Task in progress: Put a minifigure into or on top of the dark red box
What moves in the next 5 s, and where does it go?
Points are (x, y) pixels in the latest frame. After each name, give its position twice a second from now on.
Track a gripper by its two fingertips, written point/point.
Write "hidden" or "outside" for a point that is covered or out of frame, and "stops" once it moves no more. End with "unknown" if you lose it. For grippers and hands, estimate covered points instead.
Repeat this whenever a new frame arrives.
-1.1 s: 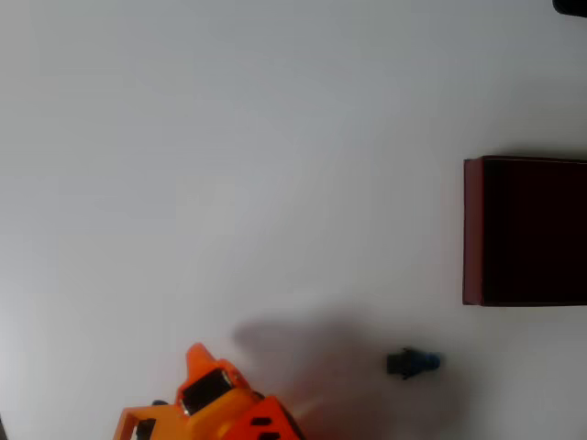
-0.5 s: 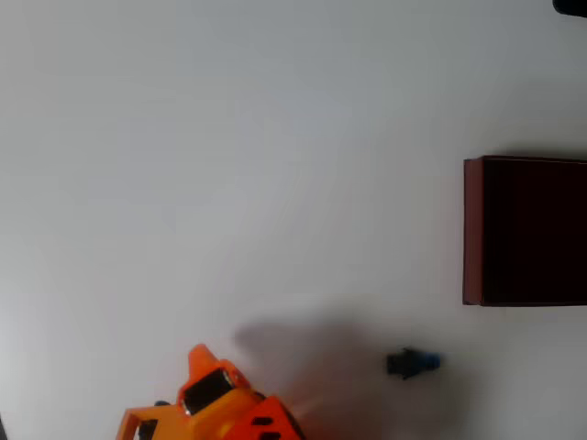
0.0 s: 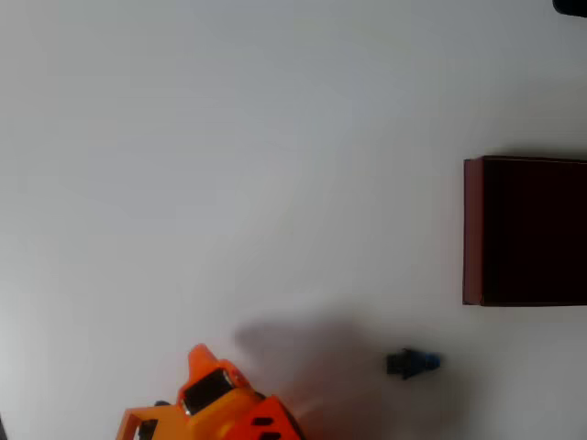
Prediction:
orange gripper: (200, 346)/(205, 355) (253, 300)/(254, 310) (307, 254)/(303, 265) (363, 234)/(355, 243) (421, 312)/(409, 311) (431, 368)/(417, 352) (413, 386)/(404, 357) (422, 382)/(418, 345) (447, 361)/(443, 323) (446, 364)/(443, 327) (434, 371)/(432, 335)

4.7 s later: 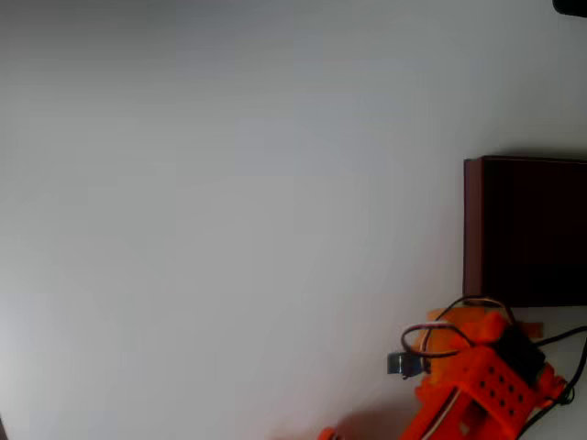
blue and black minifigure: (414, 363) (414, 363) hidden hidden hidden hidden hidden (504, 346) hidden hidden hidden
orange gripper: (443, 368)/(441, 332) (428, 373)/(427, 337) (415, 376)/(415, 341) (405, 378)/(406, 344) (407, 379)/(409, 348) (409, 375)/(409, 351) (411, 371)/(410, 353) (485, 359)/(481, 341) (517, 289)/(507, 274) (434, 285)/(428, 278) (326, 301)/(326, 303)

